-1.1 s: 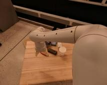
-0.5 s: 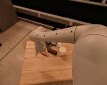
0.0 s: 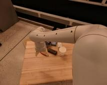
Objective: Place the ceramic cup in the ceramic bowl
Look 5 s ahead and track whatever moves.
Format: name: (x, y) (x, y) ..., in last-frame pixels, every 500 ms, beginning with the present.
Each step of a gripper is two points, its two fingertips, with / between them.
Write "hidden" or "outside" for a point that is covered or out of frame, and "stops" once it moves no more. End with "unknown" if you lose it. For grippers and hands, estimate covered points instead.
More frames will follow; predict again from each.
robot's right gripper: (37, 56)/(47, 55) (37, 56)/(47, 55) (37, 56)/(47, 55) (44, 47)/(54, 44) (47, 42)/(56, 38) (52, 40)/(62, 38) (52, 43)/(61, 41) (53, 44)/(62, 42) (52, 46)/(60, 45) (51, 48)/(60, 47) (52, 50)/(60, 49)

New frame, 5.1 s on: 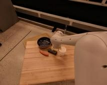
white ceramic cup: (63, 51) (63, 51) (63, 52) (63, 47) (53, 41) (49, 37) (50, 35) (49, 35) (46, 36) (44, 37) (45, 39)
robot's right gripper: (52, 50)/(61, 49) (55, 51)/(62, 51) (59, 50)/(61, 50) (57, 46)/(58, 45) (47, 43)/(48, 42) (45, 39)/(46, 38) (46, 36)/(47, 36) (47, 36)/(47, 36) (42, 38)/(43, 38) (42, 39)/(42, 39) (43, 41)/(43, 41)

